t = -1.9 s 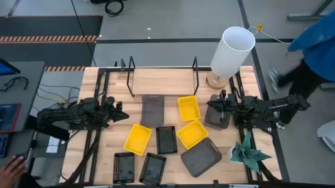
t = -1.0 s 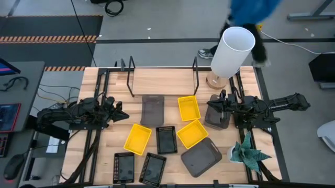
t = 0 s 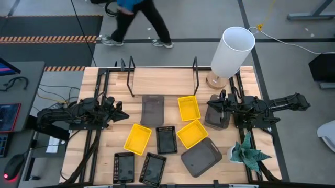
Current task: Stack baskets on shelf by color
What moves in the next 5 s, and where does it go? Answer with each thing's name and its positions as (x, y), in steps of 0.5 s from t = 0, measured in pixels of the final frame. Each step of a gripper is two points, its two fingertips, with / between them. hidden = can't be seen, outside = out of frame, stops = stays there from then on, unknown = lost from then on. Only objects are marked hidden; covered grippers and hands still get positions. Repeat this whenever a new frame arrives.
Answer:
yellow basket: (192, 134) (192, 134) (192, 134) (192, 134) (192, 134) (192, 134) (192, 134) (192, 135) (191, 134) (188, 127) (187, 117)
robot's right gripper: (206, 103)/(206, 102) (208, 98)/(208, 98) (216, 87)/(216, 87) (197, 106)/(197, 105) (190, 122)/(190, 122) (186, 126)/(187, 123) (183, 131)/(183, 127) (184, 131)/(183, 128) (185, 129)/(185, 129) (183, 114)/(183, 114) (189, 97)/(190, 97)

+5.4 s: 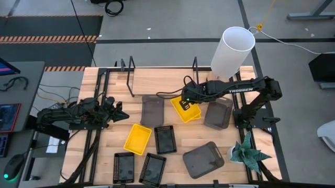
robot's right gripper: (190, 97)/(190, 97) (192, 98)/(193, 98) (195, 98)/(195, 98) (196, 103)/(196, 103) (195, 104)/(196, 104) (194, 106)/(197, 105) (180, 105)/(183, 103) (158, 113)/(160, 109) (139, 107)/(141, 100) (142, 112)/(144, 106) (144, 123)/(145, 118)

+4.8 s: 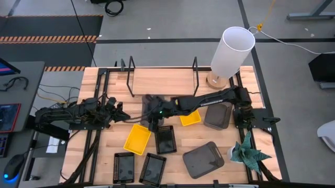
gray translucent basket: (153, 111) (153, 111) (153, 111) (153, 111) (154, 108) (154, 104) (159, 102) (174, 96) (190, 96) (203, 102) (216, 105)
robot's right gripper: (143, 120)/(145, 114) (145, 126)/(146, 120) (152, 128)/(152, 123) (155, 126)/(155, 123) (157, 124)/(157, 124) (157, 120)/(157, 120) (157, 121)/(157, 121) (174, 111)/(174, 111) (175, 114)/(175, 113) (187, 116)/(187, 116) (208, 119)/(208, 119)

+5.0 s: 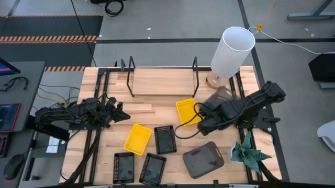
gray translucent basket: (217, 105) (219, 107) (220, 108) (221, 108) (220, 110) stops
robot's right gripper: (209, 119)/(209, 119) (214, 123)/(214, 122) (219, 125)/(219, 124) (220, 124)/(220, 124) (221, 127)/(222, 124) (211, 137)/(215, 134) (189, 159)/(192, 157) (182, 165)/(186, 163) (184, 170)/(188, 168) stops

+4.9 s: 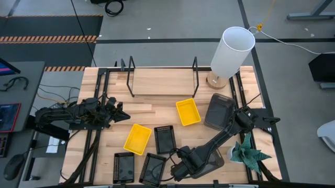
gray translucent basket: (203, 160) (204, 160) (203, 162) (201, 157) (199, 145) (204, 133) (213, 120) (220, 110) (223, 107) (220, 109) (219, 110)
robot's right gripper: (187, 169)/(191, 168) (188, 168)/(190, 167) (186, 172)/(186, 172) (188, 167)/(188, 167) (190, 160)/(190, 160) (190, 153)/(190, 153) (206, 138)/(206, 138) (217, 127)/(217, 127) (221, 123)/(221, 123) (217, 125)/(217, 124) (211, 130)/(214, 125)

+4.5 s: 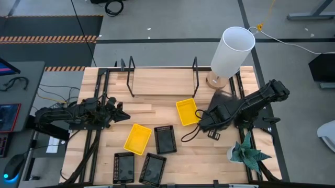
gray translucent basket: (219, 112) (219, 112) (218, 112) (217, 112) (196, 110) (183, 96) (180, 78) (184, 75) stops
gray translucent basket: (219, 112) (219, 112) (218, 113) (217, 113) (196, 110) (183, 97) (180, 78) (184, 75) stops
gray translucent basket: (220, 109) (219, 110) (218, 111) (217, 112) (196, 109) (183, 96) (180, 77) (184, 74) stops
robot's right gripper: (217, 125)/(217, 124) (211, 130)/(214, 125) (210, 131)/(214, 126) (212, 130)/(212, 129) (196, 130)/(197, 130) (178, 120)/(178, 119) (179, 95)/(179, 95) (184, 90)/(184, 89) (186, 93)/(186, 90) (177, 96)/(178, 91) (154, 130)/(155, 125)

